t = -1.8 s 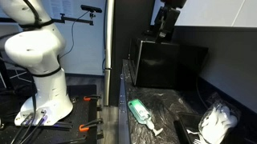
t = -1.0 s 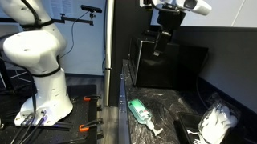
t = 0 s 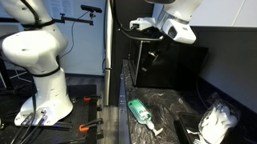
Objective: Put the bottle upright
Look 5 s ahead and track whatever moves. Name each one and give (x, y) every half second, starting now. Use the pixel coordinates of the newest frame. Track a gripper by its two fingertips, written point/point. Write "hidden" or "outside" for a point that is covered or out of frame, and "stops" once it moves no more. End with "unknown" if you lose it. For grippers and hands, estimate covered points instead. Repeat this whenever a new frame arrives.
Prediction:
green pump bottle: (142, 114) (142, 114) (142, 114) (142, 114) (142, 114) (142, 114) (142, 114) (142, 114) (146, 113) (148, 109) (148, 106)
gripper: (144, 73)/(150, 64) (140, 84)/(151, 77) (134, 95)/(148, 90) (134, 98)/(148, 92) (137, 110)/(152, 105) (136, 124)/(152, 120) (139, 127)/(154, 123) (144, 127)/(151, 124) (151, 123)/(156, 122) (157, 115)/(162, 114) (156, 103)/(161, 103)

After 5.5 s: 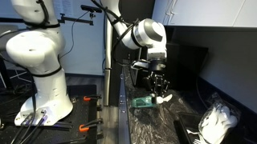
green pump bottle: (149, 102) (152, 105) (159, 108) (163, 114) (163, 116) (162, 116) (163, 116) (164, 117) (164, 117) (162, 118) (161, 118)
gripper: (155, 103)/(160, 103) (159, 103)/(164, 104) (167, 101)/(172, 102) (171, 105)/(176, 106) (171, 106)/(176, 107) (166, 106)/(172, 105) (168, 102)/(174, 102) (168, 103)/(174, 103) (167, 107)/(173, 106) (162, 106)/(176, 106) (158, 104)/(176, 104)

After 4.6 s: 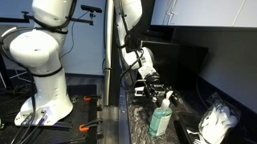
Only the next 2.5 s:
gripper: (160, 106)/(176, 106) (159, 102)/(177, 102) (168, 94)/(184, 91) (171, 81)/(189, 78) (175, 61)/(193, 56) (172, 50)/(189, 46)

